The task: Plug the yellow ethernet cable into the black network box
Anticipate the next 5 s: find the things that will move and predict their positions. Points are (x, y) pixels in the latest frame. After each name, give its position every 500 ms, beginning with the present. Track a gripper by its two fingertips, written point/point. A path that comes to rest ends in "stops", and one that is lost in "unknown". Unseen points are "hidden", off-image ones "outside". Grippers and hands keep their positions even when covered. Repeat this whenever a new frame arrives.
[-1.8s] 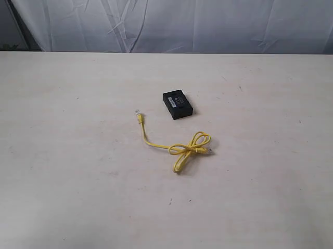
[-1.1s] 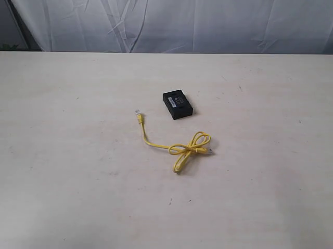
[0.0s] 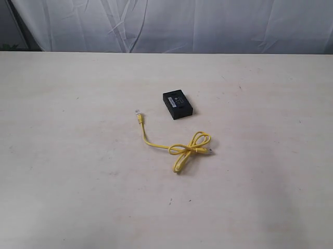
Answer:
black network box: (178, 104) (178, 104) (178, 104) (178, 104) (178, 104) (179, 105) (179, 105) (186, 110) (192, 114) (194, 115) (195, 118)
robot's right gripper: outside (279, 54)/(279, 54) (214, 57)/(214, 57) (162, 74)/(162, 74) (153, 97)/(153, 97) (156, 92)/(156, 92) (159, 96)/(159, 96) (172, 101)/(172, 101) (186, 99)/(186, 99) (188, 96)/(188, 96) (198, 109)/(198, 109)

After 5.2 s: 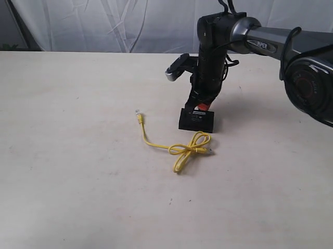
robot's left gripper: outside outside outside outside outside outside (11, 94)/(11, 94) (96, 117)/(98, 117) (122, 103)/(143, 102) (129, 109)/(155, 114) (123, 118)/(149, 121)
robot's right gripper: (201, 112)/(201, 112) (211, 96)/(211, 96) (237, 96)/(237, 96) (230, 91)/(230, 91) (208, 90)/(208, 90) (201, 96)/(201, 96) (197, 110)/(197, 110) (198, 117)/(198, 117) stops

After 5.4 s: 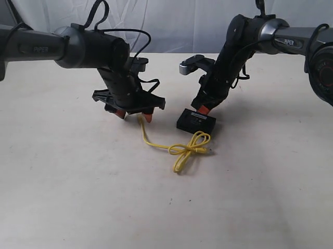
yellow ethernet cable: (181, 147) (145, 154) (109, 161) (73, 168) (88, 179) (98, 187) (101, 190) (103, 191) (103, 190) stops
robot's left gripper: (125, 118)/(151, 121) (132, 121)/(145, 123) (131, 118)/(135, 122) (123, 121)/(124, 126) (149, 134)/(151, 139) (148, 136)/(150, 141) (153, 142)/(156, 147) (154, 142)/(159, 149) (138, 121)/(149, 144) (149, 132)/(158, 155) (150, 135)/(157, 158)
robot's right gripper: (199, 119)/(199, 119) (198, 118)/(198, 118) (198, 119)/(198, 119) (199, 119)/(199, 119) (205, 122)/(205, 122) (207, 125)/(207, 125) (205, 123)/(205, 123) stops

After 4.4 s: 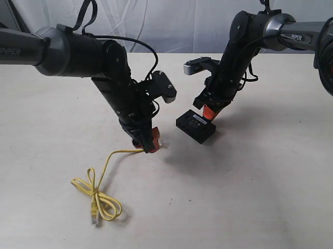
yellow ethernet cable: (103, 189) (103, 189) (104, 187) (101, 184) (107, 186) (118, 181) (123, 179) (123, 179) (126, 177) stops
robot's left gripper: (147, 130)/(157, 152) (150, 134)/(157, 157) (153, 149)/(155, 154) (144, 139)/(146, 145) (156, 139)/(159, 144) (164, 137)/(167, 142) (170, 135)/(173, 139) (165, 137)/(168, 141) (172, 136)/(175, 140) (171, 134)/(175, 139) (172, 138)/(175, 142)
robot's right gripper: (205, 123)/(205, 123) (205, 123)/(205, 123) (205, 123)/(205, 123) (205, 123)/(205, 123) (205, 123)/(205, 123) (201, 122)/(201, 122) (204, 121)/(204, 121) (217, 127)/(217, 127) (204, 124)/(204, 124) (203, 123)/(203, 123) (201, 121)/(201, 121)

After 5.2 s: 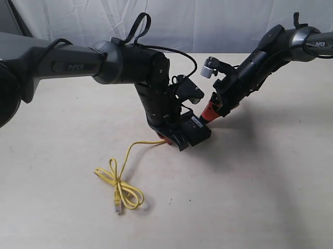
robot's left gripper: (171, 139)/(174, 144) (174, 139)/(177, 143) (173, 137)/(176, 141) (175, 138)/(178, 142) (177, 135)/(180, 140) (178, 136)/(182, 140) (179, 135)/(182, 139) (175, 137)/(178, 141) (175, 135)/(179, 139) (167, 133)/(180, 149) (138, 92)/(157, 117)
robot's right gripper: (201, 121)/(201, 121) (201, 121)/(201, 121) (201, 121)/(201, 121) (197, 120)/(197, 120) (200, 125)/(200, 125) (200, 125)/(200, 125) (199, 125)/(199, 125) (199, 128)/(199, 128) (216, 121)/(216, 121) (239, 89)/(239, 89) (256, 70)/(256, 70)

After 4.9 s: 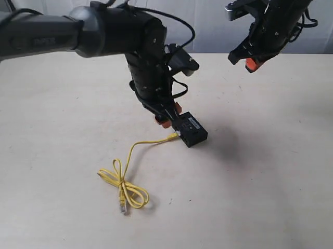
robot's left gripper: (151, 103)/(169, 127) (82, 90)/(82, 90) (36, 83)/(37, 83) (17, 96)/(17, 96) outside outside outside outside outside outside outside
robot's right gripper: (249, 70)/(249, 70) (278, 61)/(278, 61) (301, 87)/(301, 87) (327, 75)/(327, 75) outside outside outside stops

